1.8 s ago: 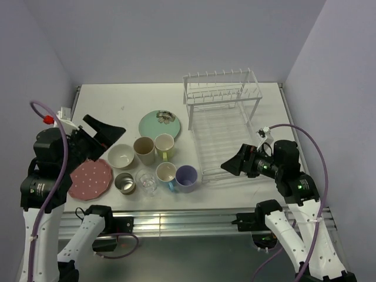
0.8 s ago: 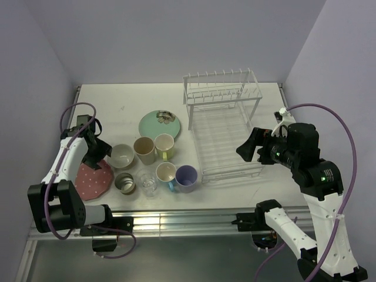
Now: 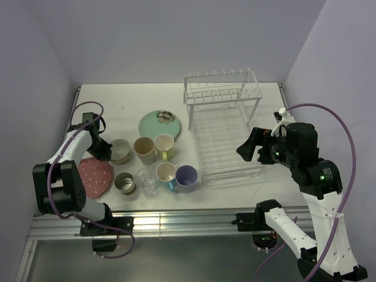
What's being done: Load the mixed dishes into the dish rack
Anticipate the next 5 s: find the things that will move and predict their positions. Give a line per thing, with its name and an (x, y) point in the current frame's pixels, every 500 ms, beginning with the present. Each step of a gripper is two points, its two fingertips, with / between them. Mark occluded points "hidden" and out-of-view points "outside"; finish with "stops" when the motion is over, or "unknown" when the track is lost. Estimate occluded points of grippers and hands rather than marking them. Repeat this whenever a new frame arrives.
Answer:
tan bowl with white interior: (119, 152) (104, 122) (137, 126) (157, 127) (164, 127) (170, 128) (171, 128) (172, 129) (176, 134) (194, 138) (225, 142)
robot's left gripper: (108, 159)/(108, 159) (94, 131)/(94, 131) (134, 132)/(134, 132) (148, 134)/(148, 134) (155, 134)/(155, 134) (161, 136)/(161, 136) (162, 136)/(162, 136) (162, 135)/(162, 135) (161, 137)/(171, 123) (157, 146)/(169, 131) (155, 147)/(168, 133)
robot's right gripper: (237, 149)/(257, 150) (231, 147)/(250, 150) (207, 136)/(221, 142) (186, 130)/(196, 133) (173, 134)/(186, 135) (171, 132)/(185, 133) (172, 130)/(184, 132) (173, 129)/(184, 131) (177, 134)/(188, 136) (191, 138)/(204, 140) (216, 142)/(233, 143)

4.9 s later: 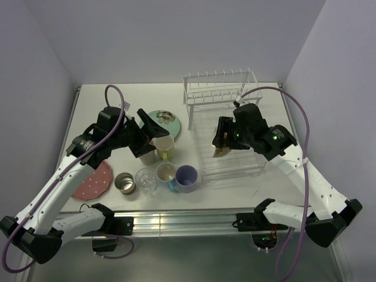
tan bowl with white interior: (223, 142) (237, 143) (237, 146) (237, 147) (236, 147) (236, 146) (236, 146) (236, 143) (235, 138) (234, 133) (233, 129)
robot's left gripper: (155, 147)/(168, 132) (154, 148)/(168, 134) (155, 148)/(169, 135) (154, 151)/(168, 137) (153, 151)/(167, 138) (152, 152)/(166, 139) (151, 155)/(164, 142) (150, 155)/(163, 142) (150, 151)/(164, 139) (150, 153)/(165, 141) (150, 154)/(164, 142)
robot's right gripper: (214, 142)/(231, 143) (229, 143)/(247, 141) (230, 146)/(245, 141) (230, 149)/(242, 142) (229, 148)/(241, 140) (225, 150)/(240, 141) (222, 151)/(238, 145) (240, 153)/(240, 153) (239, 152)/(239, 152) (239, 146)/(239, 146) (237, 139)/(237, 139)

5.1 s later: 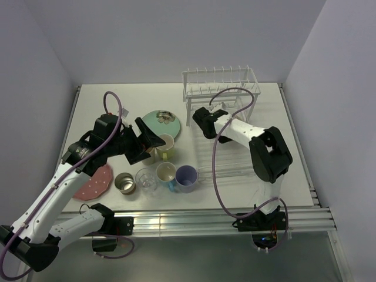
light blue mug: (167, 176) (167, 176) (167, 176) (167, 176) (167, 176) (167, 176) (167, 176) (167, 176) (166, 173) (160, 164) (164, 149)
robot's left gripper: (150, 154)/(164, 142) (150, 156)/(164, 144) (149, 156)/(163, 144) (139, 159)/(156, 149) (147, 170)/(163, 164) (150, 170)/(166, 166) (151, 166)/(166, 164) (155, 169)/(162, 169) (157, 169)/(157, 169) (149, 162)/(149, 162) (152, 142)/(152, 142)
robot's right gripper: (237, 138)/(237, 138) (235, 150)/(235, 150) (226, 142)/(226, 142) (217, 141)/(236, 139) (224, 128)/(244, 129) (233, 130)/(253, 132) (233, 133)/(253, 135) (236, 136)/(256, 138) (236, 138)/(256, 140) (230, 140)/(248, 141) (201, 141)/(209, 152)

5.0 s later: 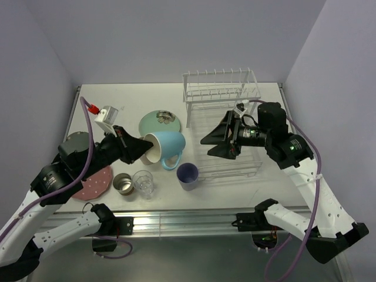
light blue mug: (164, 148) (180, 137) (180, 132) (180, 127) (181, 125) (183, 127) (209, 137) (223, 138) hidden hidden hidden
robot's left gripper: (152, 142)/(152, 142) (167, 130)/(167, 130) (166, 124)/(166, 125) (166, 121)/(166, 121) (169, 121)/(169, 121) (153, 124)/(165, 126) (132, 146)/(149, 138) (135, 155)/(152, 147) (140, 162)/(157, 154) (141, 165)/(158, 158) (141, 165)/(159, 157)
robot's right gripper: (201, 141)/(208, 152) (198, 141)/(197, 153) (191, 140)/(190, 150) (186, 135)/(184, 142) (179, 139)/(178, 141) (180, 141)/(180, 142) (205, 149)/(207, 149) (220, 150)/(222, 150) (212, 151)/(214, 151) (210, 151)/(212, 151) (204, 145)/(208, 145)

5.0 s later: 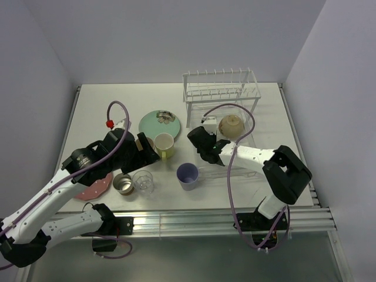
yellow-green mug: (165, 146) (165, 146) (165, 146) (165, 146) (164, 146) (160, 144) (155, 139) (165, 129) (184, 127) (193, 125) (198, 125)
robot's left gripper: (141, 164)/(159, 157) (145, 164)/(163, 157) (152, 157)/(167, 153) (164, 144)/(178, 144) (167, 145)/(179, 146) (169, 148)/(171, 148) (162, 140)/(164, 140) (169, 123)/(171, 123) (189, 123)/(189, 123) (188, 119)/(187, 119) (193, 120)/(192, 120)
robot's right gripper: (203, 145)/(210, 145) (201, 146)/(218, 146) (203, 140)/(221, 141) (226, 145)/(244, 147) (237, 147)/(255, 150) (240, 148)/(258, 152) (234, 149)/(252, 152) (221, 147)/(237, 149) (210, 154)/(222, 152) (208, 155)/(215, 153) (201, 144)/(204, 143)

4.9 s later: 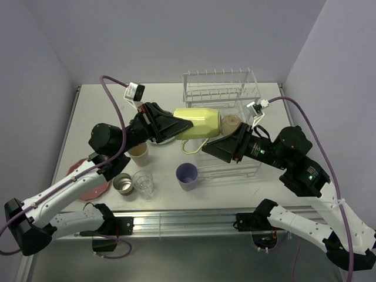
tan bowl with white interior: (231, 127) (231, 127) hidden hidden (231, 127) (231, 127) (230, 125) (230, 121) (229, 118) stops
yellow-green mug: (197, 126) (203, 120) (205, 118) (220, 126) (234, 135) (230, 136) (229, 138) (230, 135) (228, 131) stops
robot's left gripper: (193, 121)/(192, 122) (199, 117)/(199, 117) (202, 116)/(200, 116) (154, 126)/(165, 115) (151, 145)/(167, 135) (144, 153)/(161, 144) (134, 161)/(152, 152) (135, 164)/(153, 157) (136, 164)/(154, 157) (135, 164)/(154, 158) (130, 151)/(149, 149)
robot's right gripper: (201, 145)/(205, 144) (198, 138)/(200, 137) (197, 134)/(198, 135) (214, 144)/(216, 145) (229, 148)/(232, 149) (226, 147)/(229, 147) (226, 151)/(229, 151) (227, 148)/(230, 148) (221, 144)/(235, 147) (221, 139)/(237, 142) (231, 142)/(246, 145)

